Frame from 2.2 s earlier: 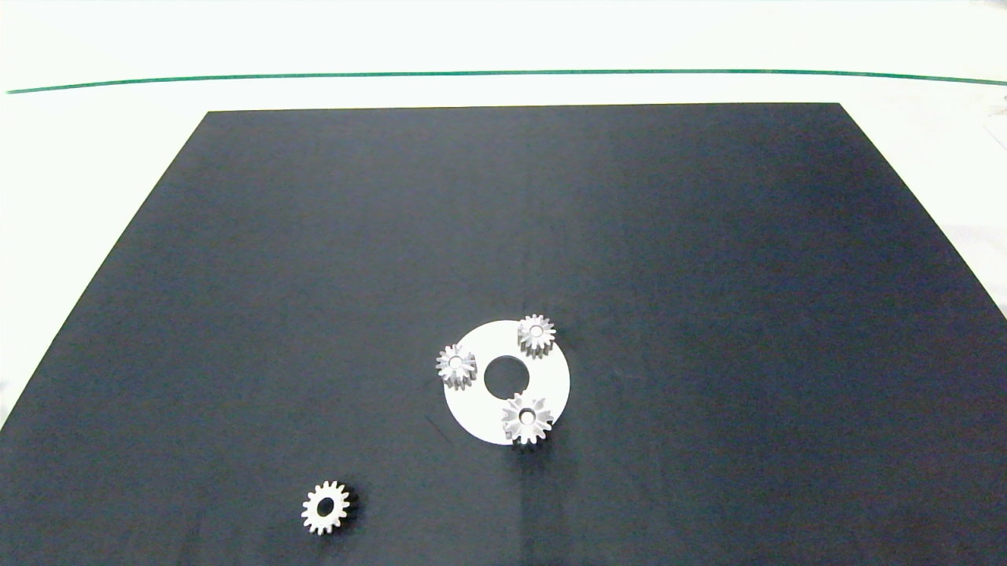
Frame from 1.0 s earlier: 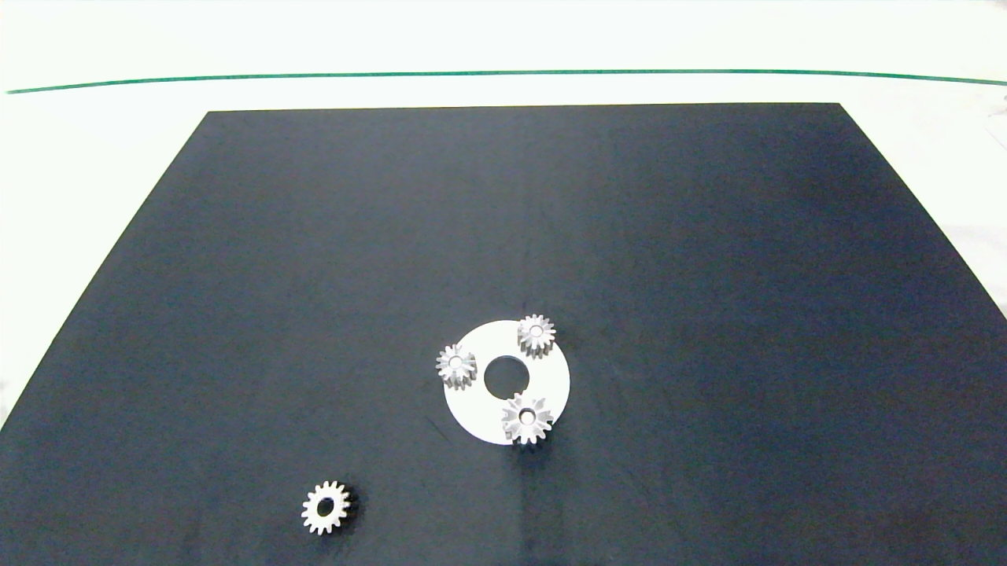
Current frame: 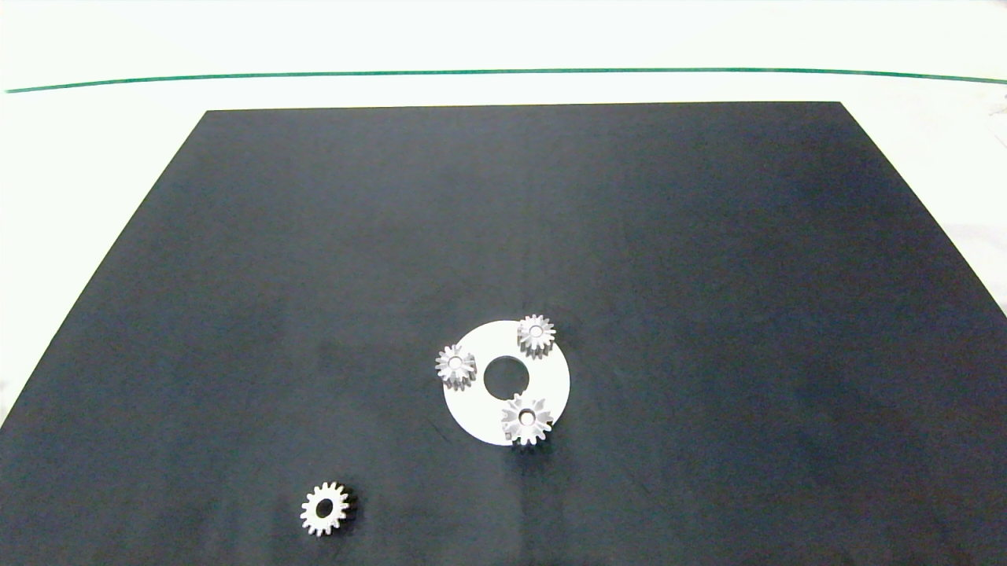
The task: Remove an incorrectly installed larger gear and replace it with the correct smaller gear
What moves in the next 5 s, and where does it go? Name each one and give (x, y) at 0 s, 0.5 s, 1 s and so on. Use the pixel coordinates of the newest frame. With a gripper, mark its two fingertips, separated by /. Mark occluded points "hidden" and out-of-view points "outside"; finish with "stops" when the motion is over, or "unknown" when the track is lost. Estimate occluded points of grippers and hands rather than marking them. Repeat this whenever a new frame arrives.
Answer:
robot's right gripper: outside (885, 393)/(955, 314) (669, 416)/(722, 322) (565, 449)/(616, 348) (532, 453)/(581, 360) (520, 465)/(565, 368) (504, 457)/(550, 365) (496, 456)/(540, 370) (503, 451)/(539, 380) (512, 443)/(541, 386) (514, 438)/(535, 395)

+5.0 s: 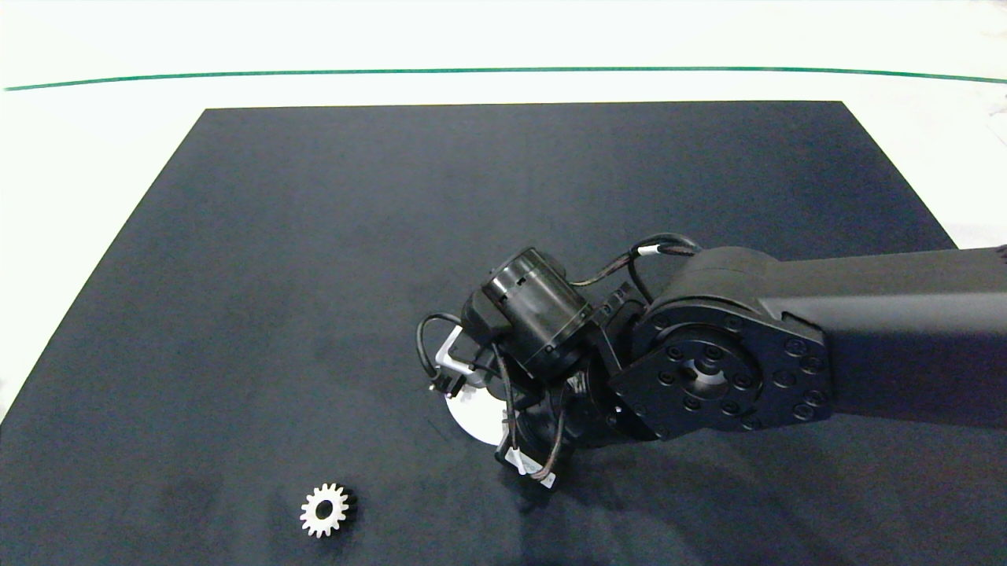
large silver gear: (527, 420) (529, 421) (528, 414) (583, 428) (627, 470) (642, 496) (648, 513) stops
robot's left gripper: outside outside outside outside outside outside outside outside outside/(74, 374) (273, 357)/(359, 421) (287, 453)/(361, 536)
robot's right gripper: (514, 438)/(535, 395) (517, 439)/(536, 400) (512, 430)/(533, 389) (567, 448)/(586, 401) (613, 481)/(632, 435) (634, 529)/(649, 482) (621, 564)/(659, 458) (636, 540)/(680, 431) (786, 467)/(847, 338) outside outside

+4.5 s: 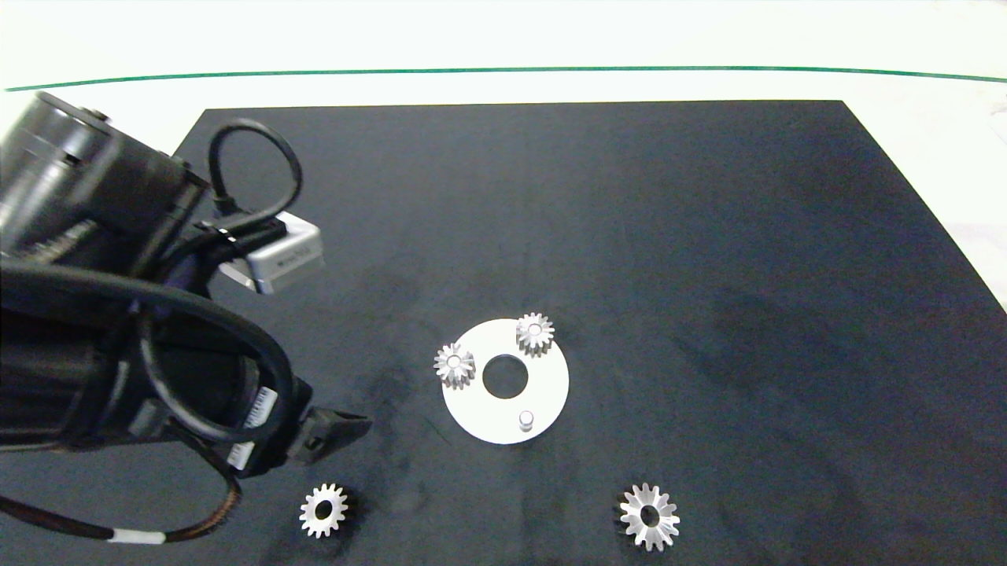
small silver gear: (324, 509) (324, 509) (324, 509) (324, 509) (324, 509) (324, 509) (327, 508) (331, 510) (332, 509) (365, 489) (431, 461)
robot's left gripper: (281, 364)/(366, 428) (286, 457)/(359, 542) (293, 474)/(364, 558) (299, 487)/outside (318, 487)/(374, 561) (323, 490)/(368, 550) (329, 496)/(364, 543) (335, 500)/(359, 534) (338, 504)/(353, 527) (357, 491)/(370, 513) (438, 451)/(452, 477)

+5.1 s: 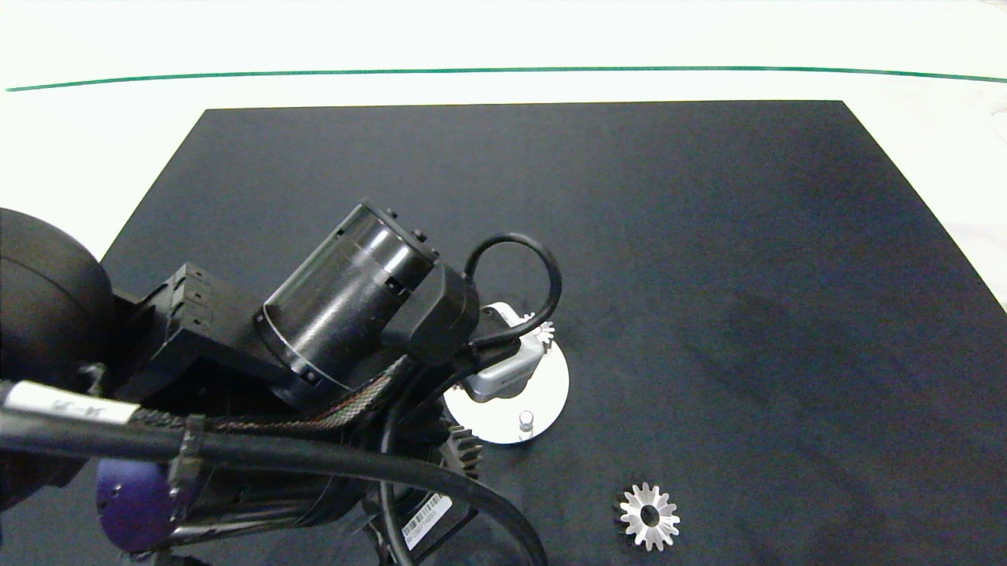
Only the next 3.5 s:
small silver gear: (450, 453) (505, 426) hidden hidden hidden hidden hidden hidden
robot's left gripper: (449, 445)/(463, 471) (508, 416)/(523, 440) (529, 402)/(542, 424) (522, 402)/(535, 423) (521, 405)/(533, 426) (524, 407)/(536, 428) (527, 404)/(539, 425) (509, 372)/(559, 464)

